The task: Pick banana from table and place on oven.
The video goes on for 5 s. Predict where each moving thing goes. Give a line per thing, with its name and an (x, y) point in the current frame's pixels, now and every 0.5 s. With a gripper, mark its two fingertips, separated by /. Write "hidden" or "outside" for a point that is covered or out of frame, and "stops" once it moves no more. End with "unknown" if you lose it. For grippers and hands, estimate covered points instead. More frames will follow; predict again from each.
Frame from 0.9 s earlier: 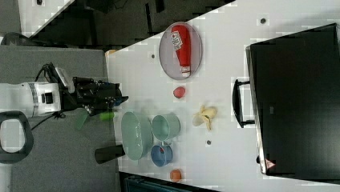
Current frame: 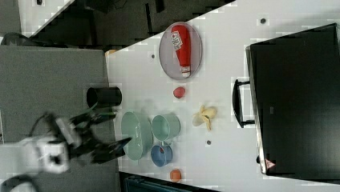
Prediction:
plush peeled banana: (205, 116) (205, 116) (205, 116) (204, 116) (200, 112) (195, 109) (158, 101) (199, 109) (247, 119) (269, 122) (279, 123)
black two-finger gripper: (117, 111)/(131, 138) (162, 112)/(174, 133) (188, 110)/(200, 127) (195, 108)/(206, 124) (193, 107)/(202, 118) (192, 106)/(198, 112) (157, 98)/(163, 105) (196, 104)/(203, 114) (242, 112)/(251, 125) (239, 108)/(251, 124) (213, 99)/(229, 117)

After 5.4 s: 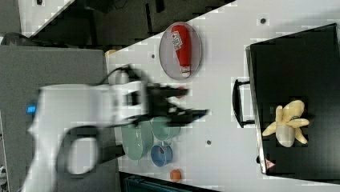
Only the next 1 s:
black two-finger gripper: (189, 91)/(209, 111) (155, 101)/(172, 124) (121, 110)/(134, 137)

